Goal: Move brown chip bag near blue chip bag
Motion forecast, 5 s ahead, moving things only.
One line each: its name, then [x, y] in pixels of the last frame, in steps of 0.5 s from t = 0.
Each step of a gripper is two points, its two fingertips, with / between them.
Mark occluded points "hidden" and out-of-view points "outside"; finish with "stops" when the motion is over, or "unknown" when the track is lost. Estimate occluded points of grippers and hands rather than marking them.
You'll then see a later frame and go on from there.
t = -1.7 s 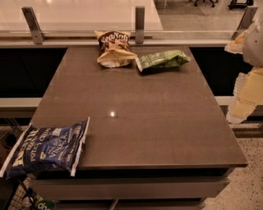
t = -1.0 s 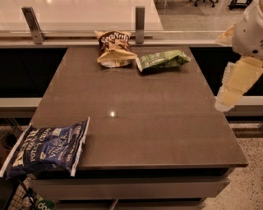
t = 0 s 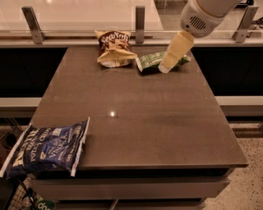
robot gripper: [162, 71]/[182, 23] [144, 63]/[164, 22] [131, 60]/[152, 23] [123, 59]/[143, 25] [114, 58]/[134, 27] [110, 62]/[130, 32] [106, 66]/[126, 37] [103, 67]/[123, 40] [100, 64]/[121, 41] [101, 60]/[118, 43] [108, 55]/[113, 49]

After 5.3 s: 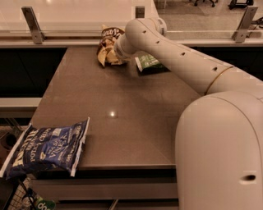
brown chip bag: [114, 46] [114, 46] [114, 46] [114, 46] [114, 46] [114, 46] [114, 46] [114, 46] [114, 46] [117, 40] [120, 33]
robot gripper: [109, 55]/[113, 49] [109, 55]/[113, 49] [109, 55]/[113, 49] [109, 55]/[113, 49] [109, 55]/[113, 49] [109, 55]/[113, 49] [109, 55]/[113, 49] [109, 55]/[113, 49] [109, 55]/[113, 49] [113, 46]/[117, 41] [117, 38]/[120, 32]

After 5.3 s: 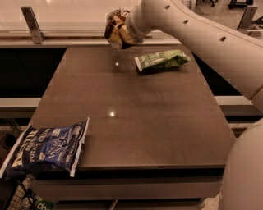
brown chip bag: [122, 29] [135, 25] [148, 20] [158, 21] [165, 27] [169, 43] [166, 65] [157, 91] [155, 100] [154, 107] [150, 125]
robot gripper: [119, 32]/[122, 27] [132, 27]/[135, 22] [145, 23]/[147, 18] [154, 25]/[156, 19] [164, 31]/[165, 24] [170, 47]/[170, 39] [168, 71]/[169, 63] [163, 100]/[164, 91] [161, 110]/[163, 101] [160, 115]/[166, 95] [154, 128]/[175, 75]

